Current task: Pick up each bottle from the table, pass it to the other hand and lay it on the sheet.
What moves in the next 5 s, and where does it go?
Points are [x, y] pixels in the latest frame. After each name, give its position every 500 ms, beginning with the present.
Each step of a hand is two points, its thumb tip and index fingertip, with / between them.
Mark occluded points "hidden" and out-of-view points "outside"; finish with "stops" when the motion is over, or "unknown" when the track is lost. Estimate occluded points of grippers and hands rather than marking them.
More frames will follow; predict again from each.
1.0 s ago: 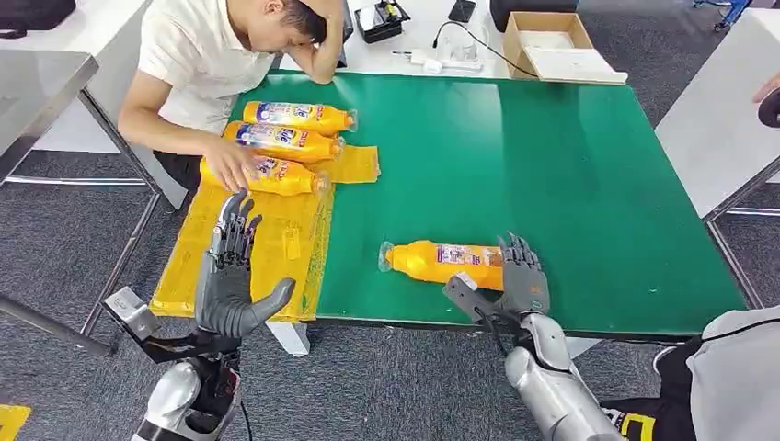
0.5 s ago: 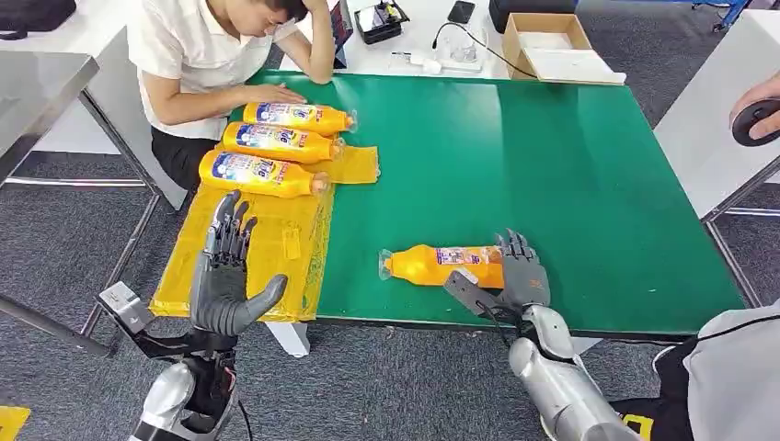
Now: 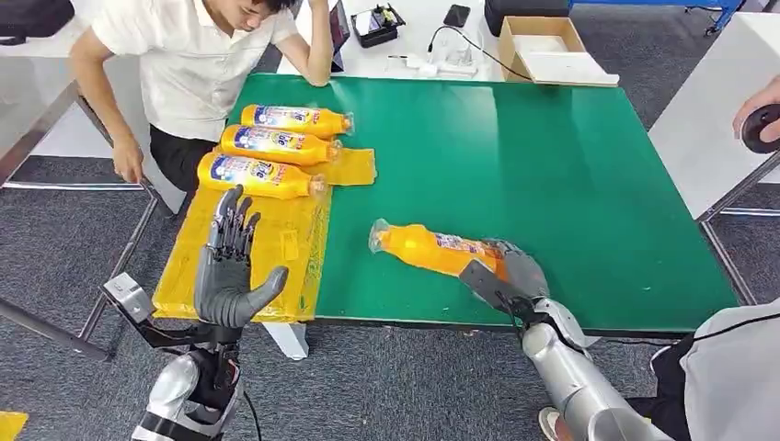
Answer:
orange bottle with clear cap: [441, 252] [436, 249] [409, 249] [382, 249] [351, 260] [330, 266] [326, 259] [326, 257] [329, 258] [309, 239] [275, 211]
left robot hand: [284, 269]/[240, 186] [285, 269]/[241, 189] [316, 290]/[278, 213] [347, 310]/[314, 238] [349, 300]/[322, 232] [344, 288]/[322, 221] [342, 283]/[312, 230] [347, 278]/[305, 242] [354, 275]/[308, 242] [336, 261]/[287, 225] [293, 232]/[263, 192]
right robot hand: [474, 274]/[485, 241] [470, 274]/[480, 242] [439, 284]/[451, 243] [407, 293]/[423, 244] [377, 303]/[392, 249] [356, 308]/[368, 253] [346, 308]/[360, 256] [345, 311]/[356, 253] [352, 316]/[358, 252] [354, 324]/[361, 256] [351, 329]/[353, 259]
human hand (person in white shirt) on the left: [141, 173]/[138, 184] [211, 168]/[201, 185] outside outside outside outside outside outside outside outside outside

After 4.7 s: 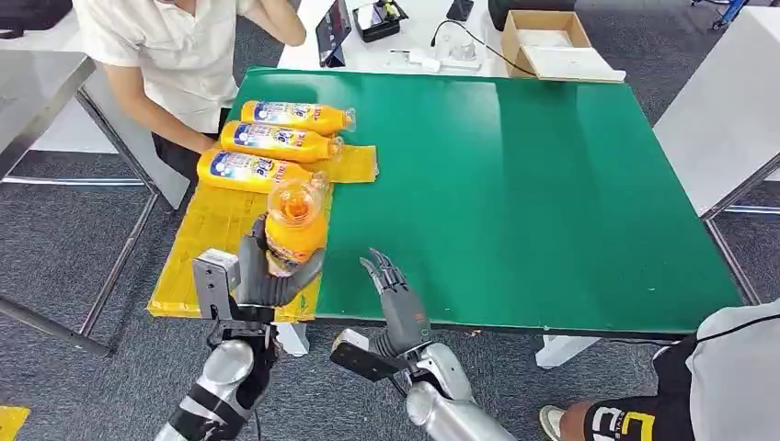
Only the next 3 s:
orange bottle with clear cap: [295, 227] [261, 200] [250, 200] [255, 216] [265, 221] [275, 224] [289, 220]
left robot hand: [323, 252]/[271, 214] [273, 218]/[258, 178] [258, 215]/[261, 174] [264, 233]/[273, 191] [275, 242]/[287, 197] [286, 249]/[302, 200] [296, 259]/[307, 199]
right robot hand: [353, 326]/[361, 258] [350, 330]/[348, 260] [345, 331]/[338, 262] [339, 329]/[329, 263] [338, 329]/[328, 264] [338, 329]/[328, 264] [325, 340]/[329, 266]
human hand (operator) on the right: outside [695, 171]/[674, 157] [702, 173]/[683, 160] [714, 176]/[697, 166] [710, 189]/[691, 182] [702, 205]/[681, 200] [726, 193]/[708, 184]

